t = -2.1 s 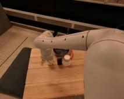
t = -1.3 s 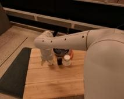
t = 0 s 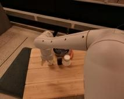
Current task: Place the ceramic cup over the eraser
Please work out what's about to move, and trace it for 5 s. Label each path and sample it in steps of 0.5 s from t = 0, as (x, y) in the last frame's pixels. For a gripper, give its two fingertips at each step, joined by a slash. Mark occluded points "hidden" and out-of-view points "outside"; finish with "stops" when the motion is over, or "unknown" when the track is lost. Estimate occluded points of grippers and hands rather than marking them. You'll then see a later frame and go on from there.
robot's right gripper: (43, 65)/(55, 64) (48, 56)/(59, 53) (52, 51)/(63, 48) (60, 50)/(71, 47) (66, 49)/(76, 47) (65, 50)/(75, 47) (63, 52)/(73, 49) (63, 55)/(73, 52) (62, 55)/(71, 53) (61, 57)/(70, 55) (63, 59)/(71, 57)

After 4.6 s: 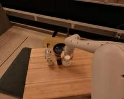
white ceramic cup: (67, 61) (67, 59) (68, 58) (67, 56) (60, 52) (54, 47) (54, 50) (56, 53) (61, 54) (61, 55) (60, 56)
robot's right gripper: (61, 57)/(70, 55) (64, 59)/(72, 57) (68, 58)/(70, 58) (67, 52)/(68, 51) (63, 41)/(64, 41) (55, 44)/(56, 44) (56, 48)/(56, 48) (57, 50)/(58, 50) (62, 51)/(63, 51) (62, 52)/(63, 52) (60, 52)/(61, 52)

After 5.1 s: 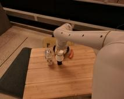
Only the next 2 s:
white ceramic cup: (60, 56) (59, 58) (59, 59) (60, 59) (62, 60)
robot's right gripper: (60, 53)/(61, 53) (59, 54)/(59, 54) (58, 56)/(59, 56) (57, 59)/(63, 57) (55, 59)/(67, 55)

